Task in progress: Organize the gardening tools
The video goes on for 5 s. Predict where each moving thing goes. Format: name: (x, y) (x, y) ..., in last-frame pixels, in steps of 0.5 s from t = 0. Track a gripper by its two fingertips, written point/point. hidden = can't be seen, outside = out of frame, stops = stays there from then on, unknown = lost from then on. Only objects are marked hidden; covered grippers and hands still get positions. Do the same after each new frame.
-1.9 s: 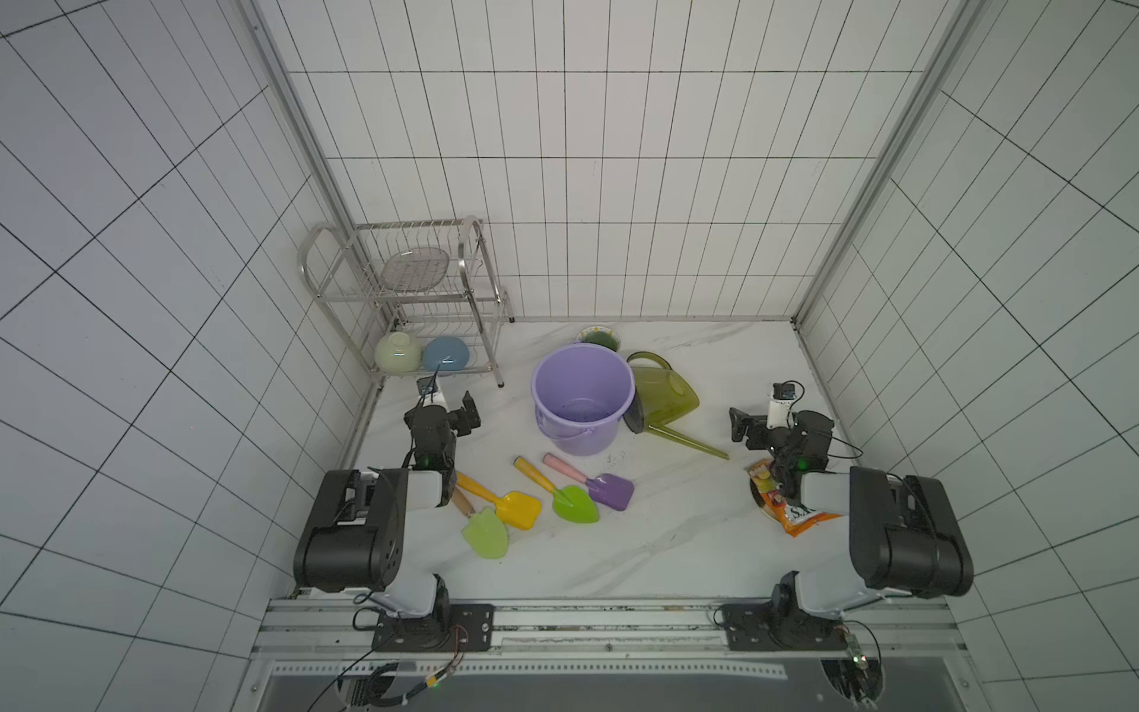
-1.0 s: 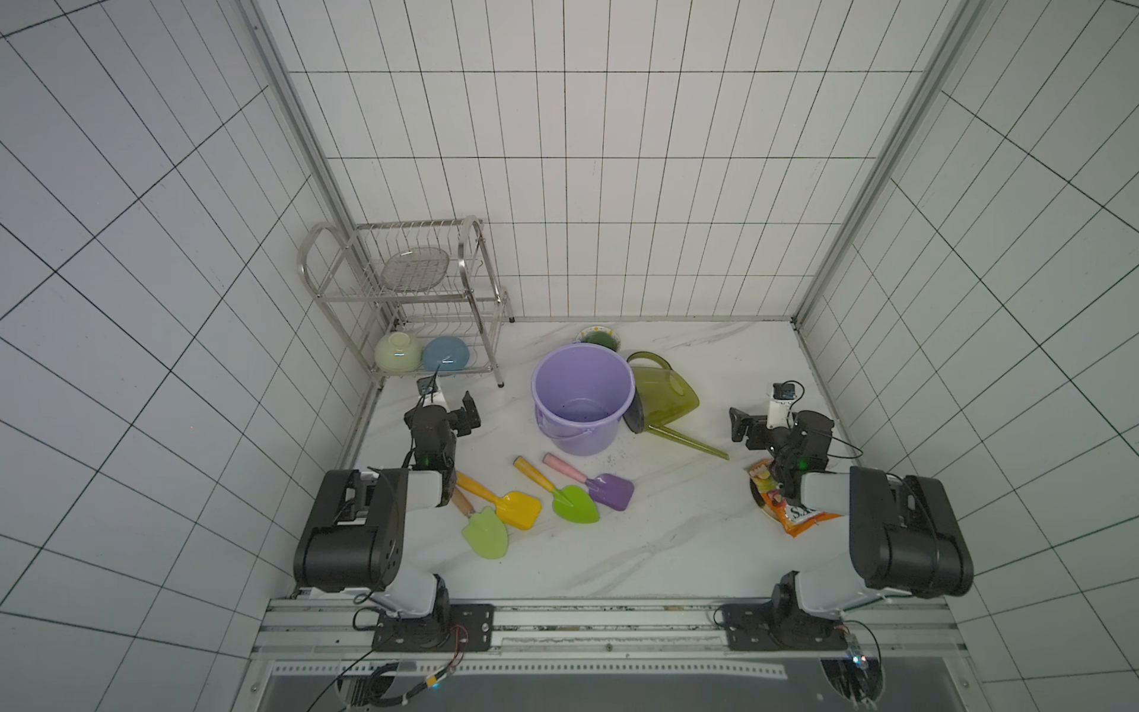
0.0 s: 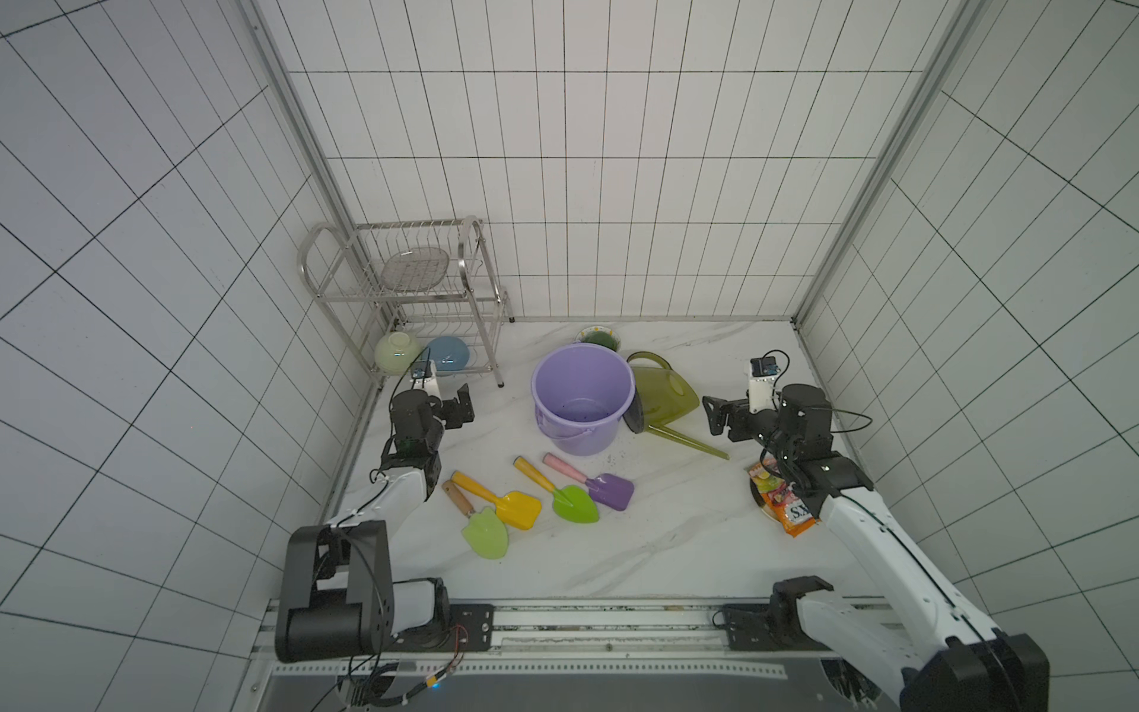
purple shovel with pink handle: (593, 482) (593, 482) (593, 482) (592, 482) (593, 478) (598, 473) (596, 473) (578, 481) (573, 473) stops
robot's left gripper: (420, 392)/(464, 387) (433, 388)/(476, 401) (462, 412)/(494, 441) (469, 417)/(498, 448) (472, 419)/(500, 452) (481, 421)/(503, 459) (507, 439)/(518, 484) (523, 463)/(530, 503) (524, 475)/(530, 510) (528, 489)/(530, 501) (531, 490)/(534, 501)
robot's right gripper: (702, 399)/(746, 393) (642, 450)/(676, 453) (621, 487)/(640, 498) (613, 489)/(624, 496) (618, 489)/(620, 490) (629, 481)/(630, 481) (632, 472)/(634, 471) (608, 473)/(610, 472) (605, 465)/(606, 464) (606, 461)/(607, 460) (608, 444)/(627, 440)

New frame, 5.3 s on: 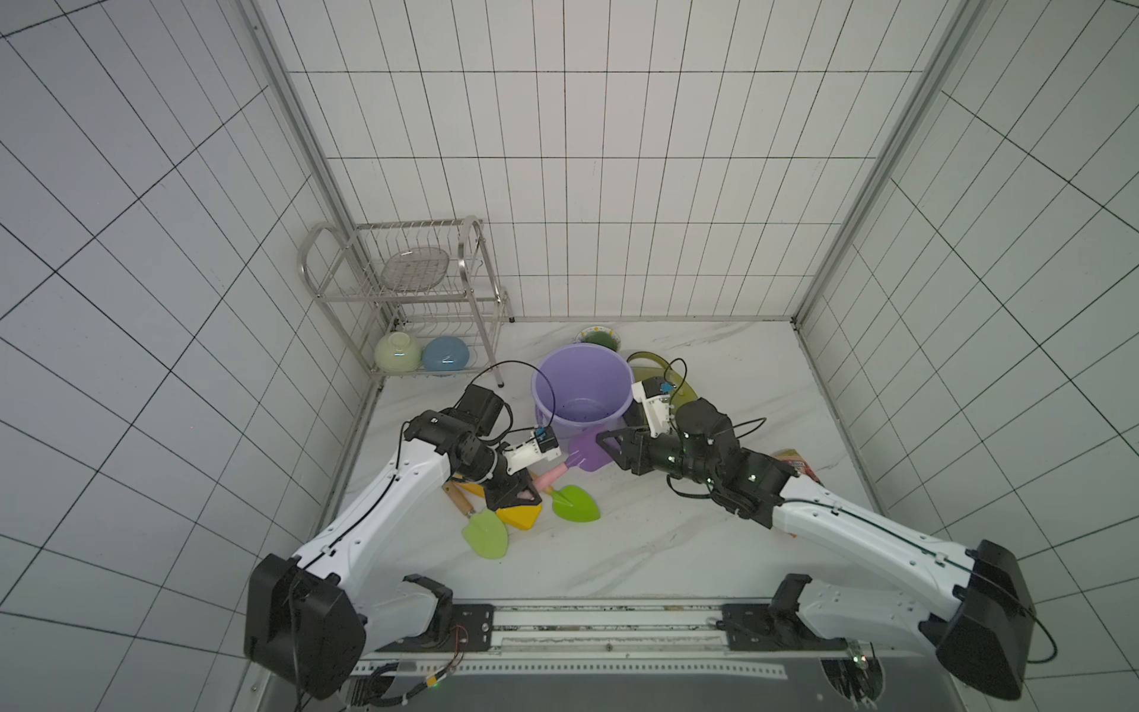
purple shovel with pink handle: (571, 461) (571, 461) (597, 413) (623, 365) (611, 374) (601, 392) stops
robot's left gripper: (534, 490)/(537, 500) (535, 491)/(538, 502) (523, 468)/(534, 499) (511, 458)/(523, 490) (506, 463)/(517, 495) (509, 467)/(518, 497) (512, 464)/(517, 496) (515, 461)/(514, 491) (522, 462)/(517, 489) (522, 465)/(518, 483) (523, 472)/(520, 484)
robot's right gripper: (596, 439)/(609, 436) (593, 443)/(596, 442) (608, 427)/(612, 426) (648, 350)/(652, 349) (623, 358)/(627, 356) (600, 381)/(604, 380) (593, 390)/(605, 387) (609, 390)/(636, 384) (620, 431)/(647, 422) (620, 439)/(644, 431) (623, 436)/(643, 430)

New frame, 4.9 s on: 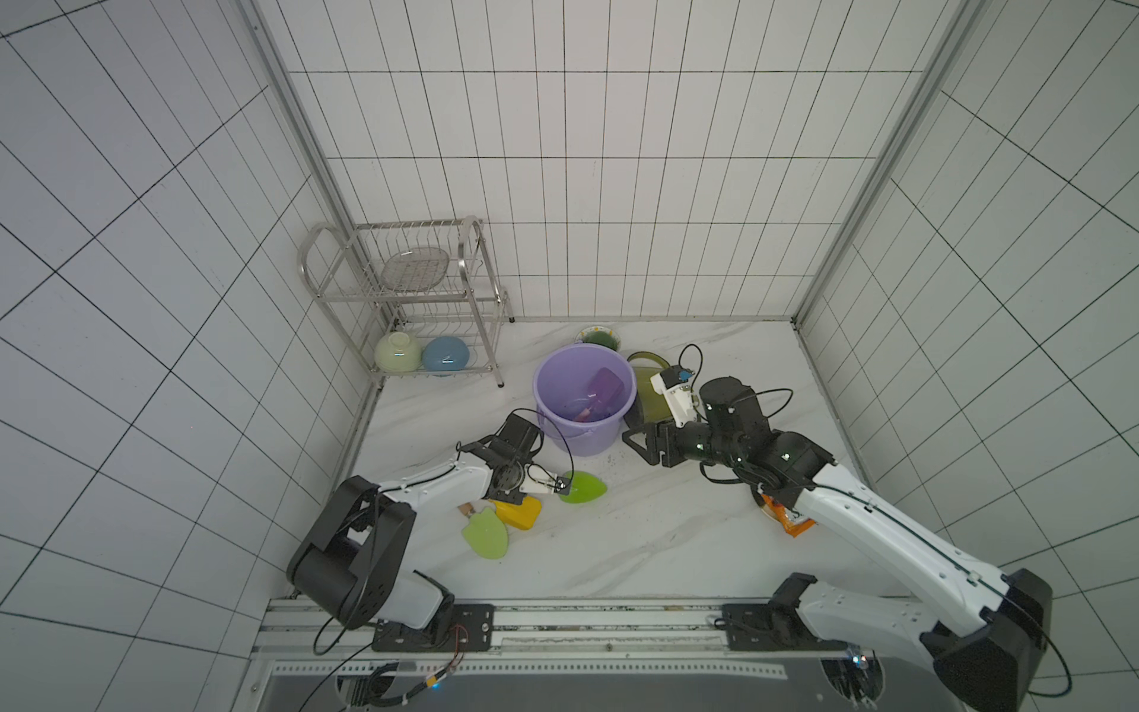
bright green trowel with yellow handle: (564, 482) (569, 475) (575, 466) (575, 465) (573, 461) (586, 457) (621, 409) (616, 379) (597, 396) (588, 408) (592, 410)
robot's left gripper: (523, 471)/(520, 483) (527, 468)/(526, 481) (531, 464)/(531, 477) (531, 469)/(533, 482) (531, 466)/(533, 479) (530, 459)/(535, 488) (527, 469)/(530, 499) (518, 478)/(521, 508) (504, 476)/(507, 506) (495, 478)/(494, 504) (487, 480)/(483, 502)
robot's right gripper: (622, 437)/(642, 430) (635, 431)/(653, 428) (626, 437)/(647, 442) (604, 453)/(617, 456) (603, 447)/(606, 448) (618, 441)/(620, 441) (653, 393)/(655, 393) (644, 360)/(646, 360) (612, 380)/(614, 379) (600, 389)/(604, 388) (604, 394)/(626, 390)

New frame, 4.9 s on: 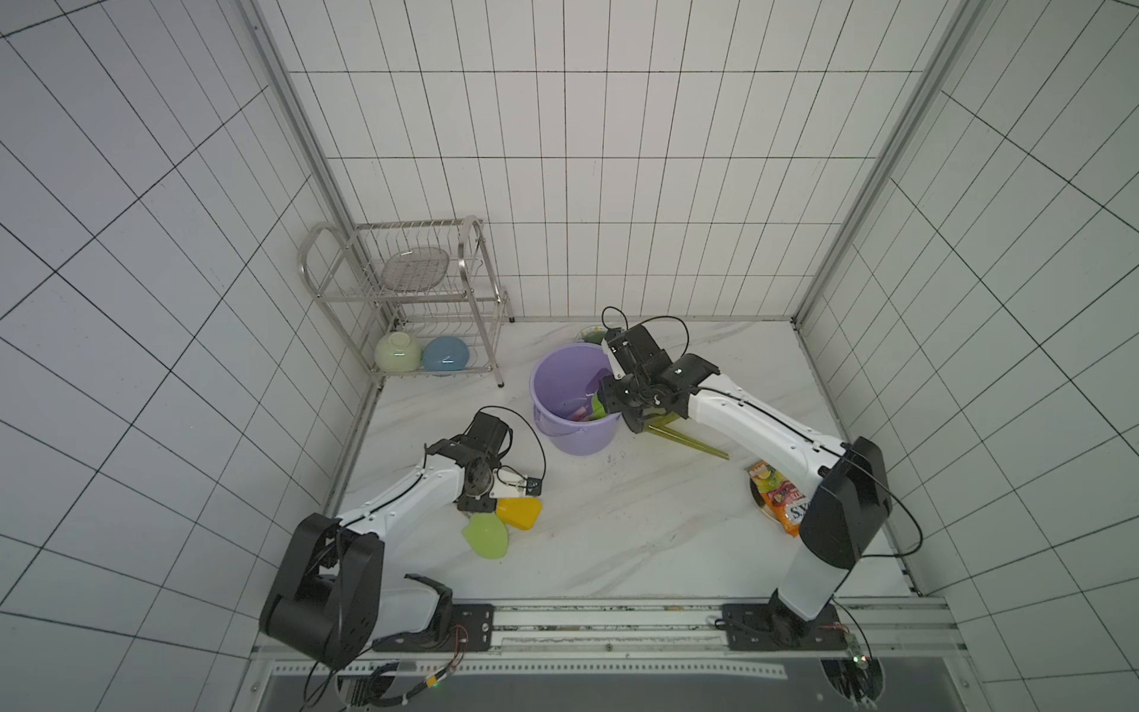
yellow shovel: (502, 502) (503, 502) (508, 497) (522, 480) (534, 470) (539, 466) (539, 466) (543, 470) (566, 444) (596, 391) (600, 376)
robot's left gripper: (488, 479)/(485, 502) (485, 484)/(482, 501) (487, 485)/(485, 496) (499, 477)/(498, 486) (511, 472)/(512, 481) (520, 471)/(521, 480) (520, 473)/(521, 482) (520, 467)/(522, 487) (517, 467)/(519, 500) (510, 481)/(510, 513) (500, 489)/(500, 519)
robot's right gripper: (600, 395)/(618, 391) (623, 400)/(650, 395) (636, 411)/(661, 408) (620, 420)/(642, 418) (595, 436)/(613, 436) (570, 456)/(588, 456) (560, 458)/(567, 458) (565, 459)/(567, 459) (591, 432)/(593, 432) (627, 373)/(630, 372) (622, 365)/(624, 364)

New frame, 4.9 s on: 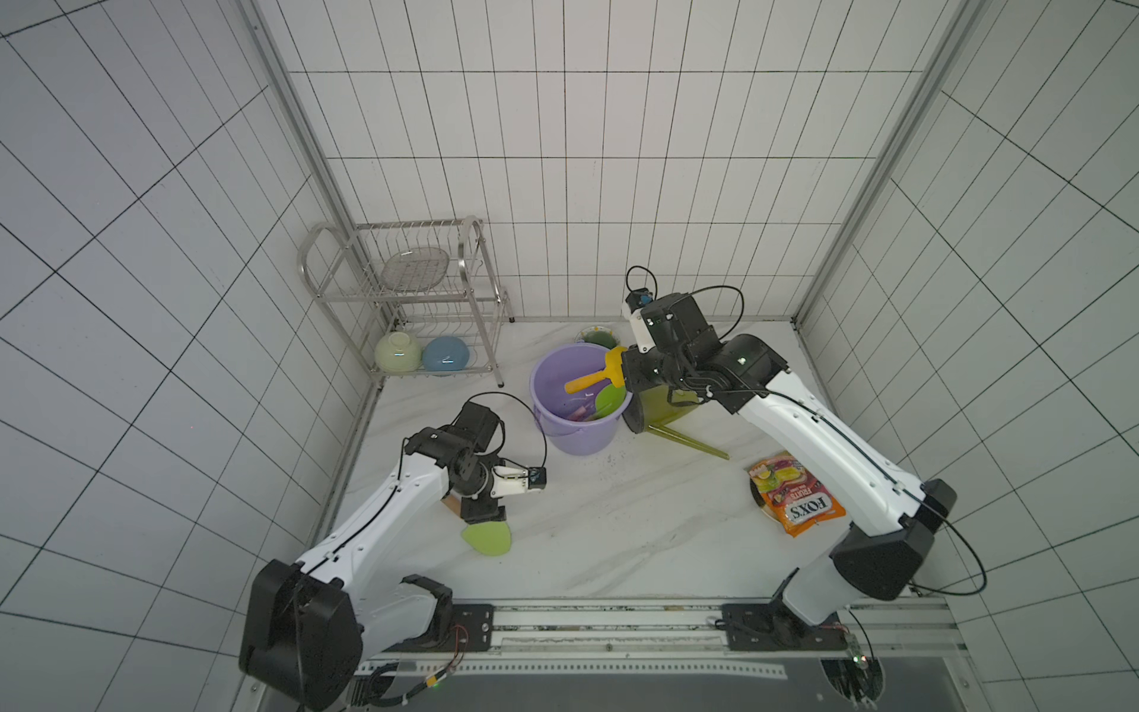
yellow shovel: (602, 372) (592, 391) (587, 403) (590, 402) stops
pale green trowel with wooden handle: (479, 525) (479, 525) (479, 525) (479, 525) (479, 525) (479, 525) (479, 525) (480, 521) (493, 504) (512, 475) (518, 464)
robot's left gripper: (502, 487)/(502, 518) (497, 493)/(496, 524) (492, 491)/(491, 521) (485, 489)/(484, 519) (474, 482)/(470, 512) (462, 496)/(454, 524) (464, 500)/(456, 524) (463, 507)/(459, 520) (473, 497)/(472, 508) (495, 473)/(497, 484) (504, 466)/(508, 476)
robot's right gripper: (627, 360)/(629, 359) (606, 384)/(608, 383) (595, 392)/(598, 391) (594, 386)/(612, 381) (610, 390)/(640, 384) (625, 400)/(655, 394) (629, 403)/(658, 398) (630, 401)/(656, 397) (624, 410)/(648, 409) (585, 434)/(608, 432) (555, 445)/(576, 442)

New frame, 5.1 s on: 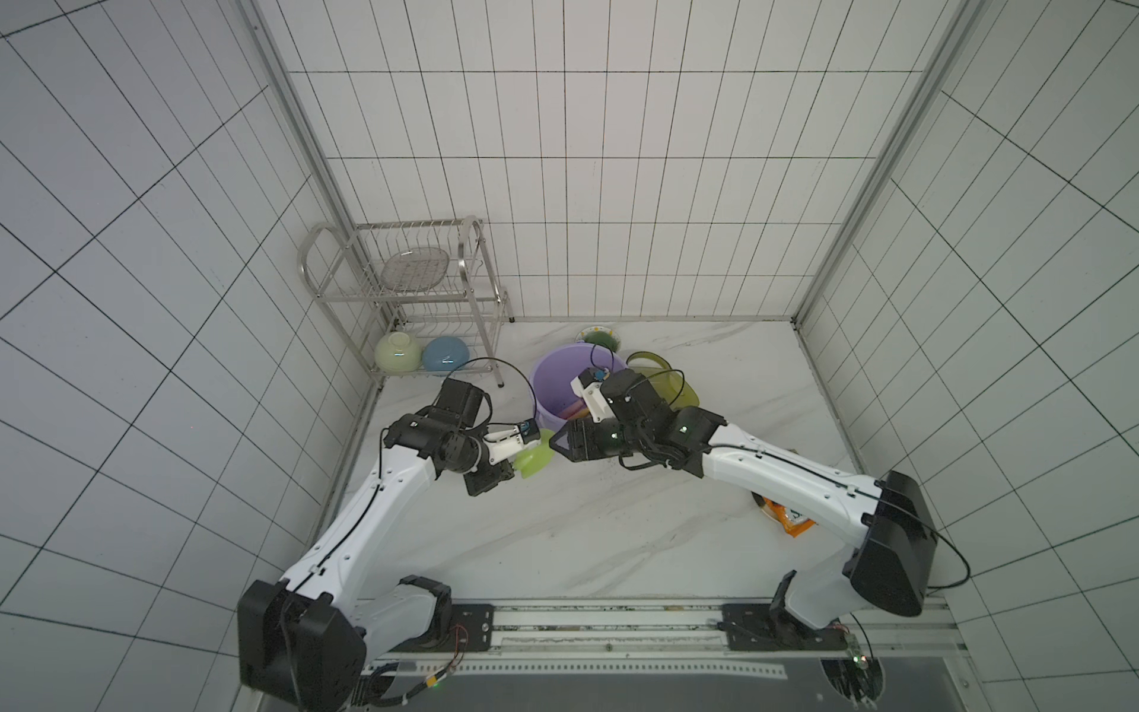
pale green trowel with wooden handle: (518, 463) (520, 461) (533, 454) (563, 422) (587, 387) (599, 380) (593, 391) (584, 399) (584, 403) stops
robot's left gripper: (506, 464)/(509, 475) (509, 464)/(512, 473) (508, 456)/(516, 479) (510, 471)/(515, 497) (511, 485)/(514, 511) stops
robot's right gripper: (549, 444)/(570, 442) (544, 443)/(552, 443) (548, 442)/(550, 441) (584, 402)/(586, 401) (617, 360)/(619, 360) (622, 355)/(624, 354) (603, 377)/(605, 377) (589, 388)/(591, 387) (585, 387)/(597, 384) (620, 359)/(640, 358) (682, 360)/(696, 367)

